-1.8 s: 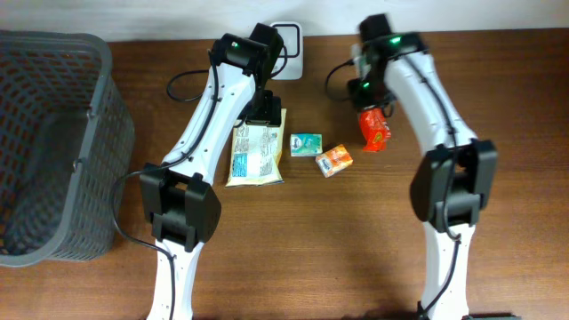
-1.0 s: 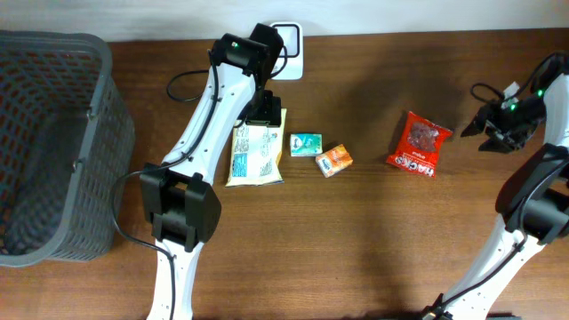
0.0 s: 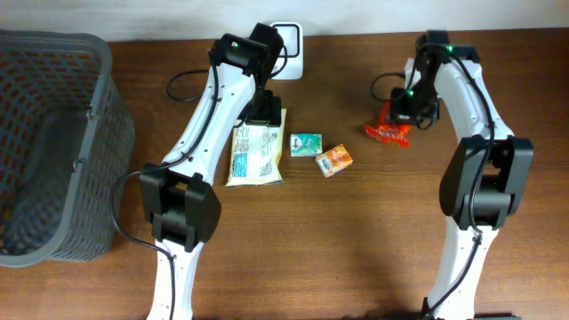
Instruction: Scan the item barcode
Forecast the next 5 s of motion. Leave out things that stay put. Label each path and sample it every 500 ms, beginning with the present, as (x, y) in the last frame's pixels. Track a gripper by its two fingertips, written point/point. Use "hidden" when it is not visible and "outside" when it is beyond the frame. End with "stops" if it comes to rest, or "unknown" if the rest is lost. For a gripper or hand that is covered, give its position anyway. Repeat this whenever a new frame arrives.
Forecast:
red snack packet: (390, 124) (381, 124) (363, 115) (312, 59) (360, 49) (486, 88) (565, 127) (558, 165) stops
small orange pack: (334, 161) (334, 161) (334, 161) (334, 161) (334, 161) (334, 161) (334, 161) (334, 161) (334, 164) (334, 173) (332, 173)
left gripper: (277, 124)/(248, 122) (233, 94)/(203, 100) (223, 88)/(193, 96) stops
right gripper: (394, 117)/(400, 120) (383, 115)/(388, 119) (361, 107)/(367, 110) (314, 59)/(318, 65) outside outside outside outside (349, 138)/(379, 134) (332, 175)/(349, 168) (332, 165)/(353, 157)

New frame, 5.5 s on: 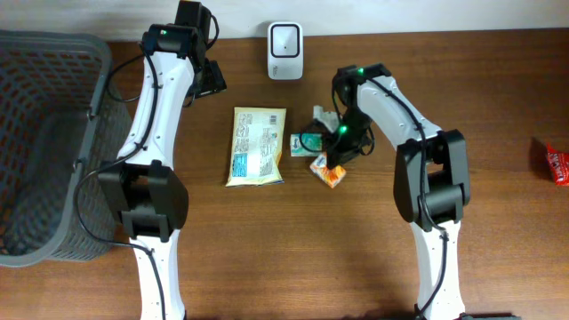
small orange pack: (328, 171) (304, 79) (299, 53) (302, 18) (388, 54) (494, 107) (540, 133) (513, 124) stops
right gripper: (328, 166)/(339, 164) (304, 76)/(307, 79) (300, 51)/(302, 56) (302, 19)/(307, 24) (387, 52)/(393, 59) (492, 102)/(500, 111) (528, 122)/(546, 140) (420, 116)/(440, 138) (308, 143)/(319, 150) (293, 160)/(318, 160) (307, 149)/(326, 152)

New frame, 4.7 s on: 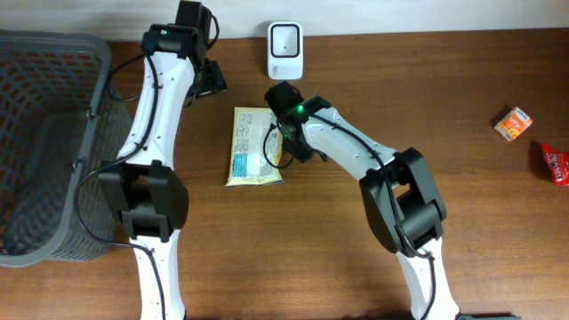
small teal pack: hidden hidden (334, 133) (348, 139) (358, 143) (330, 122) (300, 128) (325, 74) hidden hidden hidden
right gripper: (294, 158)/(322, 159) (316, 143)/(329, 147) (337, 127)/(337, 135) (350, 129)/(350, 139) (361, 131)/(363, 144) (334, 124)/(333, 132) (304, 132)/(304, 137) (328, 76)/(328, 84) (298, 52)/(305, 54) (287, 40)/(296, 40) (292, 32)/(300, 32)

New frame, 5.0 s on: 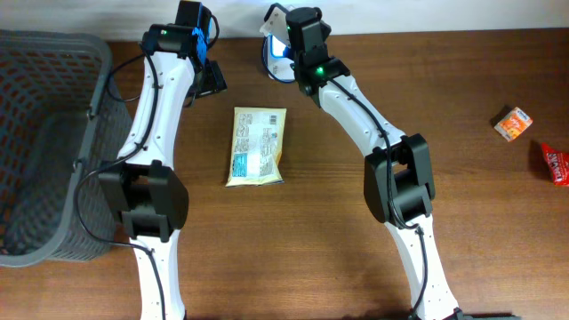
large pale yellow packet: (257, 147) (257, 147) (257, 147) (257, 147) (257, 147) (257, 147) (269, 143) (337, 124) (380, 120) (381, 135) (390, 133)
right gripper: (292, 32)/(300, 32) (348, 21)/(357, 21) (473, 84)/(483, 92) (498, 111)/(513, 130) (378, 113)/(402, 127) (265, 134)/(295, 137) (277, 140)/(293, 141) (340, 109)/(347, 111) (356, 112)/(369, 111) (324, 169)/(347, 154) (342, 172)/(360, 162)

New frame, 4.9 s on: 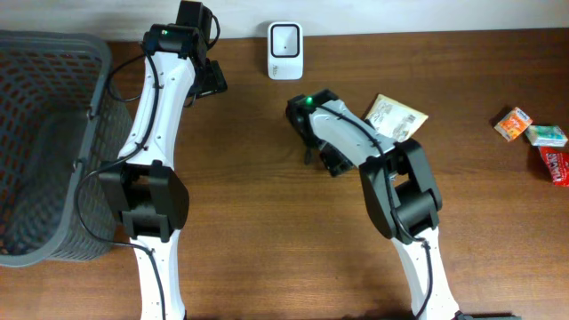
large pale yellow packet: (383, 135) (416, 124) (357, 119) (310, 124) (345, 135) (348, 139) (348, 128) (346, 137) (345, 146) (322, 82) (320, 40)
right gripper: (335, 175)/(354, 164) (368, 161)/(383, 153) (338, 123)/(347, 122) (329, 102)/(332, 106) (384, 114)/(409, 123) (350, 130)/(381, 140) (333, 130)/(354, 142) (334, 137)/(363, 133) (335, 145)/(356, 138) (317, 80)/(323, 84) (317, 37)/(319, 45)

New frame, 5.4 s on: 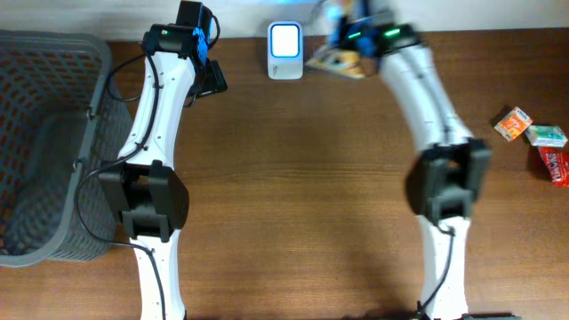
large pale yellow packet: (339, 40) (513, 112) stops
right gripper: (336, 37)/(339, 44) (544, 94)/(550, 100) (523, 106)/(545, 115) (441, 177)/(450, 192) (415, 200)/(437, 207) (407, 208)/(451, 203) (401, 206)/(458, 196) (400, 189)/(455, 182) (396, 192)/(448, 187) stops

